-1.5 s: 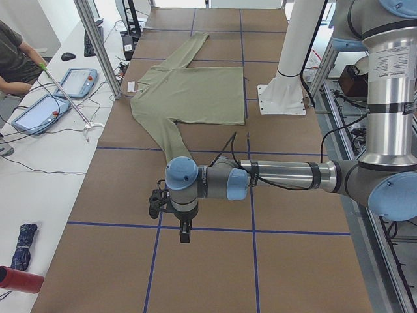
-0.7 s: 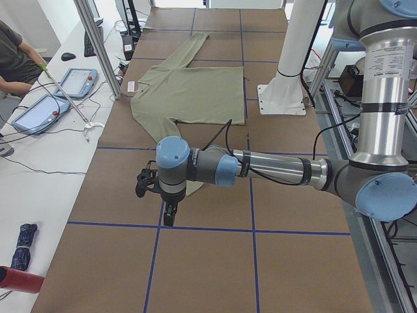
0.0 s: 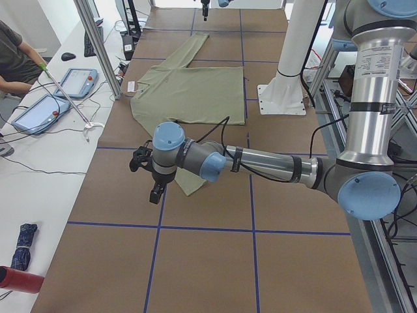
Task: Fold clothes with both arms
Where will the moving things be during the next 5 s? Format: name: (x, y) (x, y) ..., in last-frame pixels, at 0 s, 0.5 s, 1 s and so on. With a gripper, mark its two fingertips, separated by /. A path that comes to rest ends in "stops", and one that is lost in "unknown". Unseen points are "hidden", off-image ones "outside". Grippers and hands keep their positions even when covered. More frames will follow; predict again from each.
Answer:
robot's right gripper: (205, 21)/(204, 16) (203, 33)/(202, 27) (202, 35)/(201, 29) (202, 35)/(201, 30) (202, 35)/(202, 34) (198, 34)/(198, 34) (182, 38)/(182, 38) (166, 59)/(166, 59) (164, 83)/(164, 83) (170, 99)/(170, 99) (180, 114)/(178, 108)

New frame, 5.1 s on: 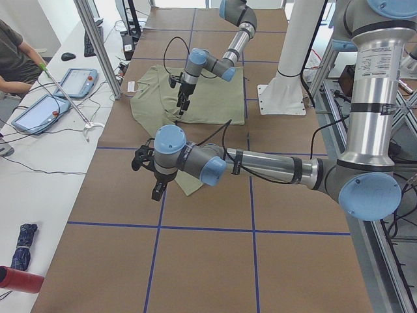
robot's left gripper: (158, 196)/(168, 176) (161, 192)/(167, 171) (177, 183)/(176, 165) (189, 184)/(185, 168) (195, 190)/(191, 175) (197, 193)/(192, 178) (197, 194)/(193, 179) (196, 190)/(194, 184) (195, 183)/(195, 183) (193, 166)/(193, 165) (174, 128)/(174, 127)
robot's right gripper: (180, 114)/(178, 107) (172, 99)/(171, 90) (174, 66)/(174, 57) (183, 39)/(182, 31) (192, 35)/(190, 28) (193, 35)/(191, 27) (193, 35)/(191, 27) (193, 34)/(191, 27) (193, 34)/(191, 27) (194, 32)/(193, 25) (199, 26)/(198, 19)

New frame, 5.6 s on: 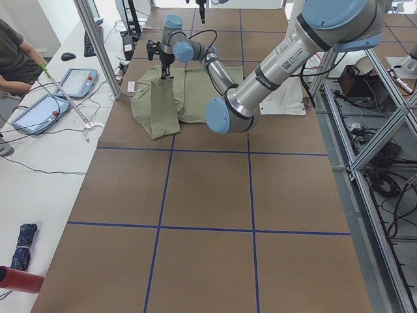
robot's left gripper: (164, 78)/(164, 77) (182, 65)/(181, 64) (187, 66)/(187, 64) (188, 73)/(185, 63) (186, 83)/(185, 71) (190, 98)/(191, 86) (193, 102)/(194, 89) stops
robot's right gripper: (204, 24)/(204, 17) (204, 24)/(203, 18) (203, 25)/(203, 18) (203, 25)/(202, 19) (201, 34)/(202, 28) (216, 53)/(218, 48) (234, 68)/(235, 61) (238, 72)/(239, 65) (239, 73)/(240, 65) (239, 71)/(239, 70) (239, 70)/(239, 69)

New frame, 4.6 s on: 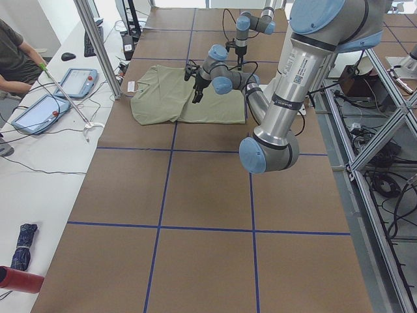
robot's left gripper: (193, 102)/(195, 90) (196, 107)/(197, 94) (217, 117)/(215, 105) (232, 121)/(228, 110) (236, 124)/(232, 113) (241, 125)/(236, 114) (245, 125)/(240, 115) (245, 126)/(240, 116) (245, 126)/(240, 117) (243, 124)/(242, 121) (243, 118)/(243, 118)

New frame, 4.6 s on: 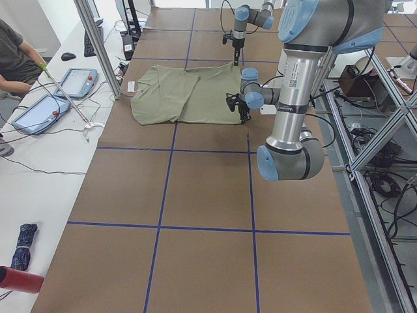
olive green long-sleeve shirt: (187, 95) (194, 94) (202, 94) (209, 93) (204, 95) (198, 97) (194, 98) (192, 99) stops
robot's left gripper: (243, 124)/(242, 121) (243, 116)/(243, 116) (252, 107)/(252, 106) (269, 100)/(269, 100) (263, 99)/(262, 98) (227, 102)/(227, 102) (196, 107)/(196, 106) (177, 115)/(177, 114) (172, 120)/(172, 119) stops
robot's right gripper: (236, 66)/(236, 65) (235, 65)/(235, 65) (243, 58)/(243, 58) (259, 48)/(259, 48) (247, 49)/(247, 49) (216, 50)/(216, 50) (190, 53)/(190, 53) (182, 61)/(182, 61) (179, 63)/(179, 62) (175, 62)/(175, 62) (173, 63)/(173, 63)

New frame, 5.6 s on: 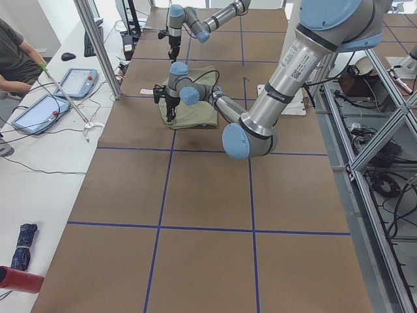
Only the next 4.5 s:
olive green long-sleeve shirt: (190, 99) (190, 99) (190, 99) (190, 99) (190, 99) (191, 98) (194, 94) (213, 82) (225, 78) (231, 76)
robot's left gripper: (169, 121)/(168, 117) (169, 122)/(167, 111) (169, 119)/(168, 107) (169, 119)/(168, 107) (169, 120)/(168, 108) (170, 121)/(168, 109) (170, 121)/(168, 109) (170, 119)/(168, 107) (171, 116)/(169, 104) (190, 109)/(188, 96)
robot's right gripper: (173, 64)/(174, 64) (178, 63)/(183, 60) (202, 64)/(206, 60) (212, 70)/(215, 65) (212, 71)/(214, 66) (212, 70)/(213, 69) (218, 65)/(218, 65) (247, 60)/(247, 60) (268, 58)/(268, 58) (255, 58)/(257, 54)

